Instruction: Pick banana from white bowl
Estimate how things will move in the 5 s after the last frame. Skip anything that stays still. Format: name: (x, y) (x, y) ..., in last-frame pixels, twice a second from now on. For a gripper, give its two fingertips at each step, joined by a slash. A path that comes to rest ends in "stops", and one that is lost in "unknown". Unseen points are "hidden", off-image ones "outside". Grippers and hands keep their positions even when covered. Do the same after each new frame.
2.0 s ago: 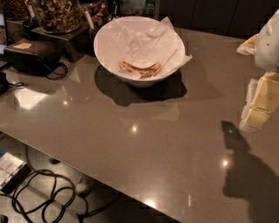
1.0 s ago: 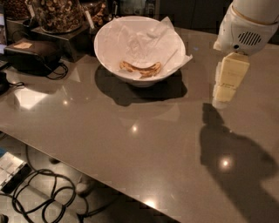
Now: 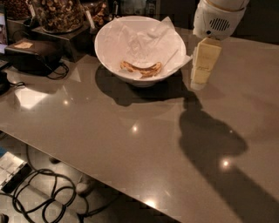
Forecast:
robot gripper: (197, 88)/(197, 35) (185, 80)/(184, 30) (175, 74)/(175, 28) (165, 68)/(164, 27) (160, 66)/(159, 29) (156, 65)/(155, 30) (153, 65)/(151, 33) (150, 68)/(148, 37) (148, 70)/(147, 41) (147, 74)/(146, 45) (146, 76)/(146, 49)

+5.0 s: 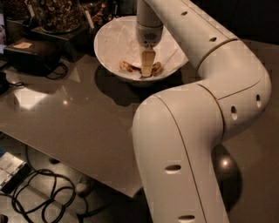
brown-spotted banana: (141, 70) (141, 70) (141, 70) (141, 70) (142, 69) (142, 68) (141, 65) (140, 64) (139, 61) (138, 61) (136, 61)
robot gripper: (146, 76)/(146, 49) (146, 78)/(146, 52) (146, 79)/(146, 57) (147, 78)/(147, 63) (147, 76)/(147, 67) (146, 75)/(147, 66) (145, 73)/(146, 64) (145, 73)/(145, 64) (143, 71)/(144, 61) (142, 71)/(143, 61) (141, 72)/(142, 62)

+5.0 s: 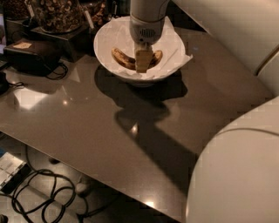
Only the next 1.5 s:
brown-spotted banana: (136, 61) (133, 59) (132, 61) (131, 74)
robot gripper: (141, 72)/(142, 62) (139, 71)/(139, 60) (138, 75)/(138, 63) (135, 89)/(136, 76)

